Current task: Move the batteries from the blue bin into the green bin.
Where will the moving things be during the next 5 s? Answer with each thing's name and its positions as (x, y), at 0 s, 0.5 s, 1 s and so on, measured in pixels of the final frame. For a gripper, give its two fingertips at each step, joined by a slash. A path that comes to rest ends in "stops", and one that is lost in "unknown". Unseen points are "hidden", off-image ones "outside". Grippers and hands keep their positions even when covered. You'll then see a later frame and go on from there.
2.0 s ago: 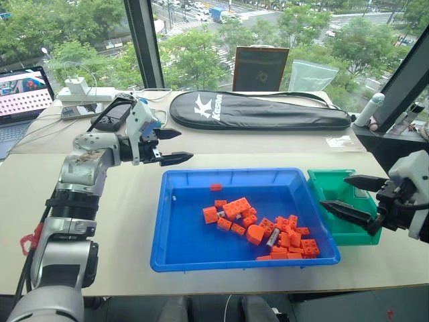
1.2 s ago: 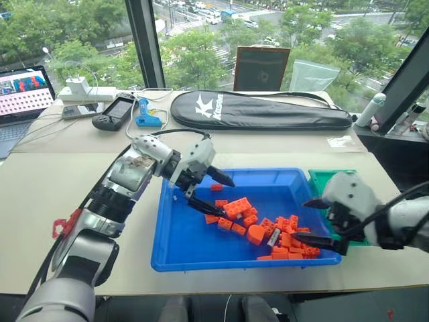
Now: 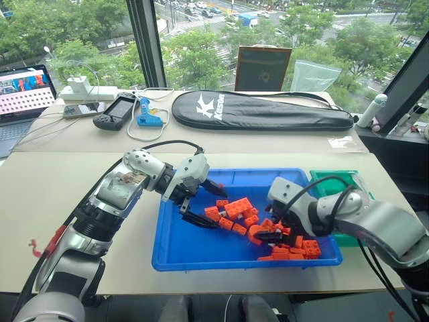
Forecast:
rounded orange brick: (257, 234) (256, 227) (267, 200) (284, 191) hidden hidden hidden (289, 186) hidden (289, 186) (289, 186)
square orange brick: (268, 227) (267, 226) (267, 223) (267, 223) (267, 223) (269, 215) (277, 187) stops
right gripper: (265, 210)/(253, 235) (257, 218)/(249, 234) (265, 192)/(258, 206) (279, 187)/(271, 199) (274, 201)/(265, 220) (271, 206)/(265, 223) (280, 180)/(274, 194) (282, 180)/(277, 198) (269, 201)/(262, 230) (271, 218)/(261, 245) (271, 223)/(263, 250)

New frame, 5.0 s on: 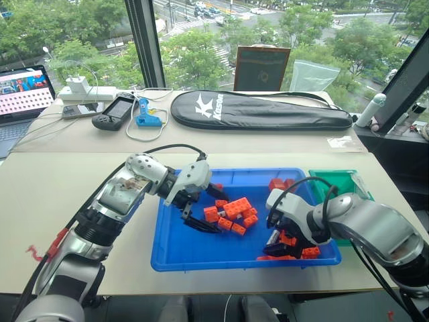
gray battery: (273, 238) (272, 237) (289, 204) (375, 176) hidden hidden hidden hidden hidden hidden hidden
long orange brick: (236, 207) (236, 207) (239, 208) (236, 207) (237, 207) (235, 207) (237, 207) (237, 207) (236, 192) (272, 183) (275, 205)
left gripper: (229, 200)/(222, 231) (229, 200)/(221, 231) (238, 180)/(234, 212) (253, 162)/(253, 193) (251, 161)/(252, 192) (219, 158)/(221, 186) (212, 167)/(212, 194) (211, 173)/(212, 200) (214, 175)/(215, 203) stops
right gripper: (271, 223)/(263, 250) (273, 230)/(266, 245) (291, 198)/(281, 212) (369, 176)/(359, 181) (372, 180)/(345, 195) (290, 172)/(274, 195) (254, 189)/(242, 211) (246, 194)/(237, 214) (247, 187)/(240, 202) (283, 182)/(276, 193) (292, 174)/(277, 192)

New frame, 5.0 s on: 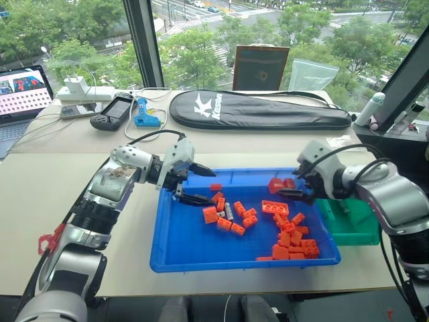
small orange brick: (239, 209) (241, 208) (240, 206) (248, 200) (253, 196) hidden hidden hidden (256, 196) stops
small orange brick: (249, 213) (251, 214) hidden (260, 215) (259, 214) (259, 215) hidden hidden (262, 215) stops
gray battery: (229, 211) (230, 211) (229, 211) (229, 211) (229, 211) (229, 211) (229, 211) (238, 198) (260, 189) (302, 202) (341, 215)
left gripper: (217, 175)/(216, 203) (210, 175)/(209, 203) (211, 178)/(210, 207) (211, 178)/(210, 207) (213, 177)/(212, 207) (213, 177)/(212, 207) (203, 180)/(201, 209) (195, 180)/(193, 209) (191, 179)/(190, 209) (193, 180)/(191, 211) (195, 180)/(192, 213)
right gripper: (292, 173)/(277, 192) (247, 187)/(237, 209) (244, 196)/(235, 211) (250, 192)/(246, 203) (244, 186)/(238, 201) (233, 197)/(223, 215) (232, 200)/(222, 219) (242, 194)/(236, 204) (262, 182)/(257, 190) (294, 169)/(281, 184) (318, 159)/(299, 181)

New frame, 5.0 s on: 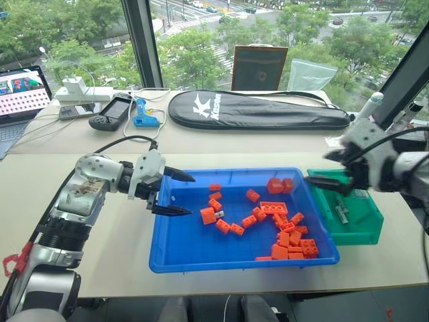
orange brick: (208, 215) (210, 215) (209, 215) (209, 215) (227, 197) (252, 182) (252, 188) hidden hidden (252, 188) (252, 188)
small orange brick: (223, 226) (225, 226) (225, 227) hidden (223, 227) (223, 227) (223, 227) (224, 227) (224, 227) (227, 227) (240, 227)
small orange brick: (237, 229) (239, 229) (238, 229) (238, 229) (237, 229) (237, 229) (237, 229) (238, 229) (238, 229) (239, 229) (239, 238)
left gripper: (196, 180)/(192, 213) (192, 180)/(189, 211) (185, 187)/(180, 219) (184, 188)/(179, 222) (185, 188)/(180, 220) (188, 187)/(183, 219) stops
right gripper: (324, 157)/(304, 178) (235, 194)/(227, 221) (212, 198)/(204, 225) (210, 205)/(206, 224) (225, 190)/(222, 204) (244, 173)/(241, 191) (235, 174)/(235, 203) (225, 199)/(211, 218) (223, 211)/(213, 221) (221, 212)/(214, 222) (218, 213)/(214, 219)

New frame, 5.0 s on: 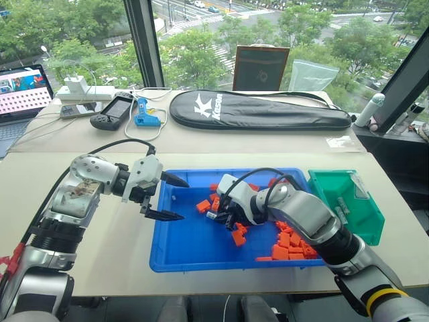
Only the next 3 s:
gray battery: (215, 217) (255, 184) (343, 185) (344, 205) hidden hidden hidden
left gripper: (190, 186)/(184, 217) (197, 181)/(192, 213) (206, 170)/(203, 202) (205, 168)/(203, 197) (200, 163)/(201, 190) (193, 153)/(200, 179) (188, 146)/(200, 169)
right gripper: (218, 213)/(214, 219) (258, 181)/(253, 187) (352, 180)/(341, 187) (337, 185)/(321, 201) (302, 174)/(287, 198) (309, 167)/(292, 189) (314, 162)/(296, 181)

